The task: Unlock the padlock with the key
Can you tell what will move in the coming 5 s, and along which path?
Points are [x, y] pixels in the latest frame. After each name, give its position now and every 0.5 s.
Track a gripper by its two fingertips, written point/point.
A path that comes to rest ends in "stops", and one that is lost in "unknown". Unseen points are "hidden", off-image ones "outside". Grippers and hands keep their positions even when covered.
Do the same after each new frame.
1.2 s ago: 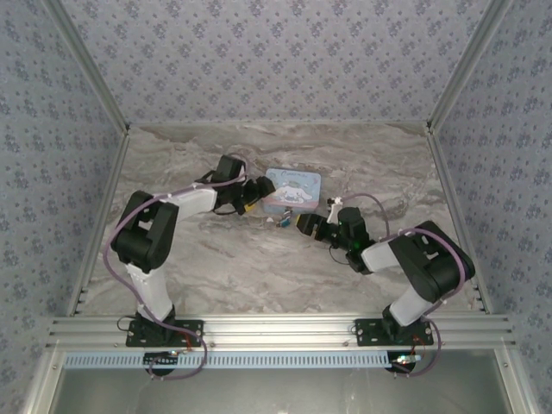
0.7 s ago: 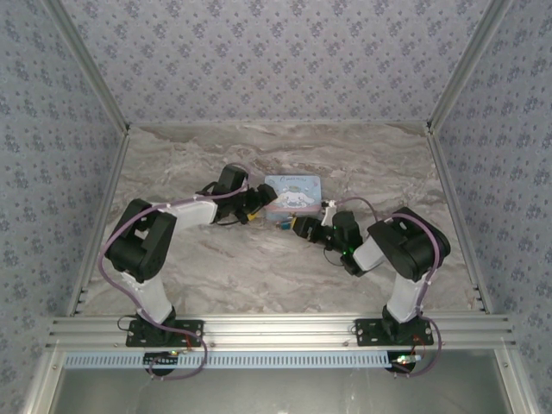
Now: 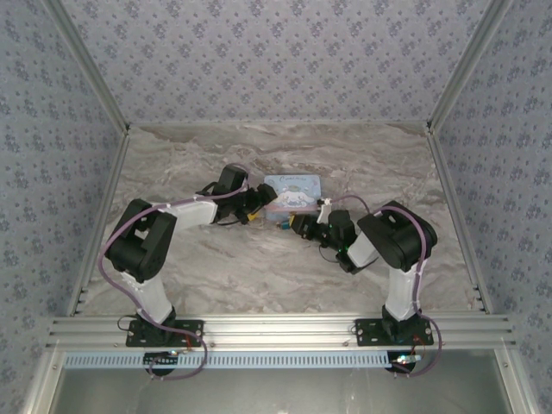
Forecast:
small blue padlock: [286, 224] [289, 224] [293, 222] [300, 218] [305, 222] [307, 243] [309, 265] stops
small silver key: [279, 226] [282, 227] [287, 226] [296, 223] [304, 228] [305, 250] [307, 272] stops
robot's left gripper: [258, 214]/[274, 199] [258, 213]/[274, 198] [258, 214]/[274, 200] [258, 214]/[274, 199] [245, 205]/[265, 190] [226, 194]/[248, 180] [223, 196]/[246, 183] [202, 190]/[227, 177] [166, 192]/[197, 182] [153, 190]/[186, 183] [153, 202]/[184, 197]
robot's right gripper: [290, 218]/[294, 219] [293, 218]/[294, 218] [301, 216]/[301, 216] [307, 214]/[307, 214] [318, 211]/[318, 211] [315, 248]/[316, 248] [311, 262]/[311, 262] [318, 237]/[328, 237] [354, 211]/[374, 213] [378, 197]/[409, 205] [377, 210]/[407, 215]

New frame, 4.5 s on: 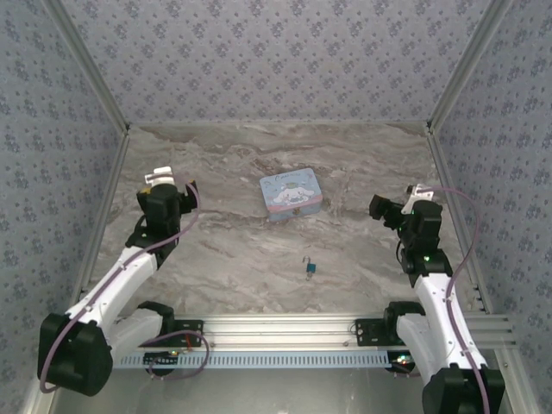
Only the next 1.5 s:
robot's left gripper: [152, 190]/[186, 183] [153, 202]/[185, 197] [153, 204]/[183, 201] [155, 197]/[184, 194]
robot's right gripper: [379, 197]/[409, 205] [377, 210]/[407, 215] [373, 203]/[402, 207] [368, 194]/[397, 195]

